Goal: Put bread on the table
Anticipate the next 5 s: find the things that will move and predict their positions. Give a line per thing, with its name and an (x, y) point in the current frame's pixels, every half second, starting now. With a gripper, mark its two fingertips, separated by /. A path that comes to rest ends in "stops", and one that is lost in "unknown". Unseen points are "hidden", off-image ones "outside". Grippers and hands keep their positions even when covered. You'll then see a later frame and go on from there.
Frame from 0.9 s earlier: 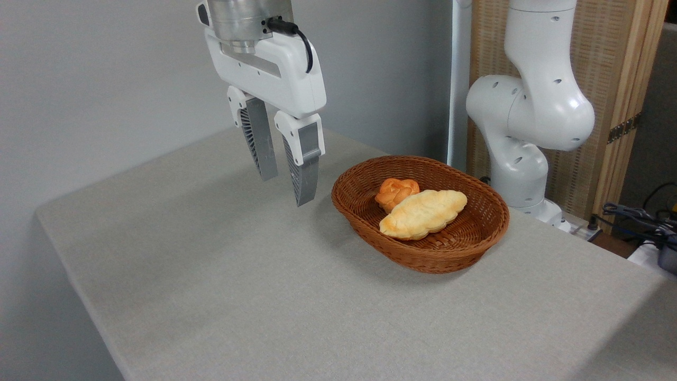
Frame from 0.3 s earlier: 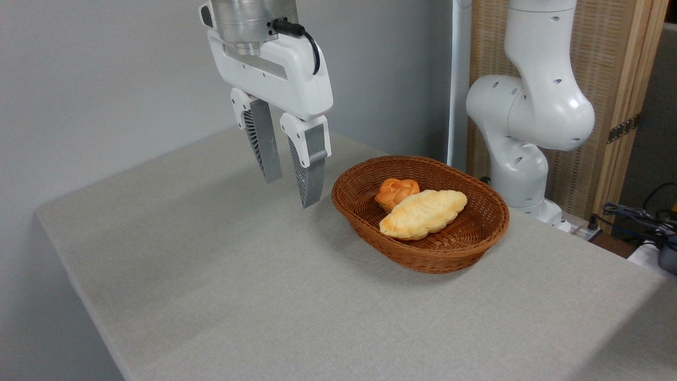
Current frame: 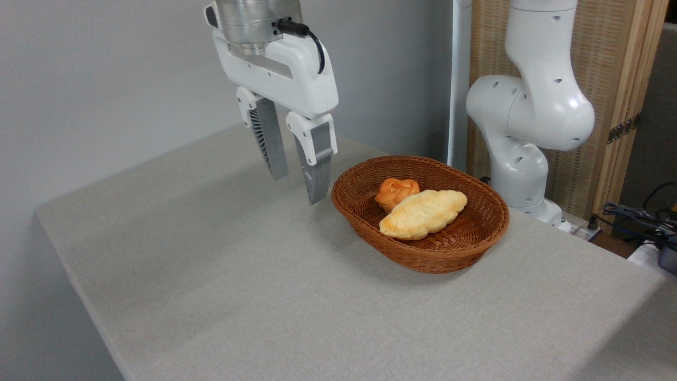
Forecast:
long pale yellow bread: (423, 214) (423, 214) (423, 214) (427, 217) (431, 220) (432, 221) (432, 221) (412, 212) (379, 196) (345, 180) (302, 232)
robot gripper: (279, 178)/(317, 202) (337, 176)/(371, 200) (383, 193)/(415, 218) (392, 205)/(423, 230) (401, 217)/(432, 241) (405, 221)/(431, 242) (408, 224)/(428, 241) (389, 214)/(406, 229) (355, 196)/(371, 210) (322, 178)/(336, 192) (289, 183)/(307, 203)

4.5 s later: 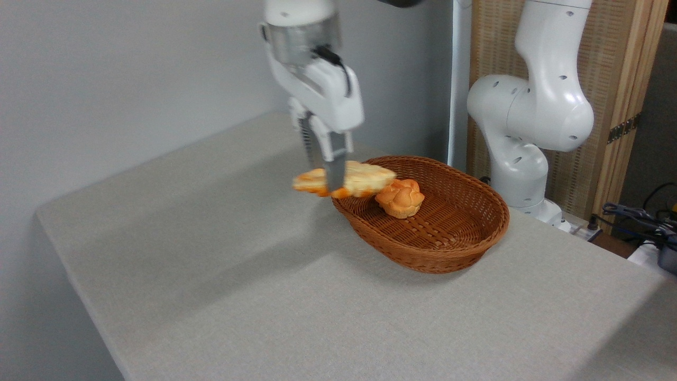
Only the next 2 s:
long pale yellow bread: (345, 180) (302, 232) (258, 284) (241, 307) (240, 309)
robot gripper: (322, 178)/(336, 192) (289, 183)/(307, 203) (257, 187)/(278, 214) (243, 188)/(266, 218) (258, 180)/(286, 208)

